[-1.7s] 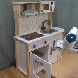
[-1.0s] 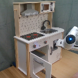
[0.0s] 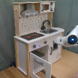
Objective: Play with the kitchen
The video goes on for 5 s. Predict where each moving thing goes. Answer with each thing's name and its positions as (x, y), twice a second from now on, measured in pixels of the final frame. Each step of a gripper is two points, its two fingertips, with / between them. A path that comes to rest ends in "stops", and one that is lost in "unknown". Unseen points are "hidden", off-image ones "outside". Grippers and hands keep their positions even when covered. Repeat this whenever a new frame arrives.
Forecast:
gripper: (60, 42)/(68, 44) (58, 41)/(66, 43) (56, 41)/(64, 42) (55, 42)/(62, 43) (52, 43)/(60, 44) (51, 43)/(58, 44) (49, 43)/(56, 45) (47, 43)/(54, 45) (47, 42)/(52, 45) (46, 41)/(51, 44) (47, 40)/(50, 44)

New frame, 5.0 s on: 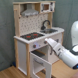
gripper: (47, 40)/(50, 44) (47, 41)/(48, 46) (46, 43)/(47, 49) (45, 46)/(45, 53) (43, 51)/(43, 58) (40, 58)/(42, 66) (39, 64)/(41, 71) (40, 65)/(42, 72) (42, 65)/(44, 72) (44, 66)/(46, 73) (46, 68)/(48, 74)

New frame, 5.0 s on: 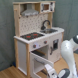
white oven door with window and grey handle: (42, 68) (42, 68) (42, 68) (43, 68) (43, 67) (43, 67) (44, 67) stops
gripper: (46, 68)/(48, 74) (48, 68)/(50, 75) (49, 68)/(50, 75) (50, 68)/(50, 75) (51, 67)/(50, 74) (52, 65)/(51, 72) (51, 66)/(51, 73) (50, 63)/(50, 71) (50, 61)/(51, 68) (50, 58)/(51, 66) (51, 56)/(52, 64)

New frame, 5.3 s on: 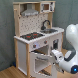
gripper: (51, 55)/(53, 63) (52, 53)/(55, 61) (53, 51)/(57, 59) (55, 50)/(59, 57) (57, 49)/(61, 56) (59, 48)/(63, 55) (61, 48)/(66, 54) (63, 48)/(68, 54) (65, 48)/(70, 54) (67, 49)/(72, 54) (69, 50)/(74, 54)

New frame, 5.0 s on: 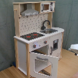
gripper: (69, 50)/(74, 54) (71, 51)/(76, 54) (72, 52)/(77, 55) (73, 54)/outside (73, 55)/outside (74, 56)/outside (73, 57)/outside (73, 58)/(77, 58) (72, 59)/(77, 58) (71, 59)/(76, 58) (69, 59)/(74, 57)

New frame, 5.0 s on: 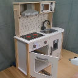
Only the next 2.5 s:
gripper: (69, 59)/(74, 57) (68, 58)/(73, 57) (67, 58)/(71, 56) (65, 57)/(70, 55) (64, 55)/(68, 53) (63, 54)/(67, 52)

